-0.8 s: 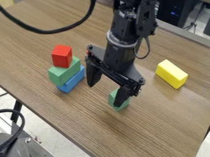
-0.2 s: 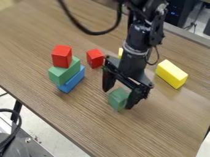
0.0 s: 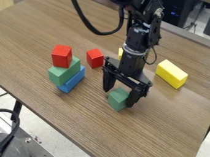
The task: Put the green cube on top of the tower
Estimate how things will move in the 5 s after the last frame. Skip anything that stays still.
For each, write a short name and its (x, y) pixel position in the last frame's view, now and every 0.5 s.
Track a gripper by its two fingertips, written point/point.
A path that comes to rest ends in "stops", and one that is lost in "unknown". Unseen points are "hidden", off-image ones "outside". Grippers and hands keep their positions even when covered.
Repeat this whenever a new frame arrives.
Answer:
green cube: (119, 99) (117, 98) (113, 86) (105, 60) (98, 34) (86, 27) (73, 31) (63, 31) (62, 35) (61, 39) (60, 42)
black robot gripper: (106, 92)/(129, 107) (107, 92)/(125, 105) (105, 82)/(121, 93) (97, 57)/(115, 66) (90, 33)/(108, 39) (77, 26)/(96, 31) (64, 31)/(84, 35) (52, 31)/(75, 34) (50, 32)/(75, 36) (47, 34)/(76, 37) (48, 30)/(79, 35)

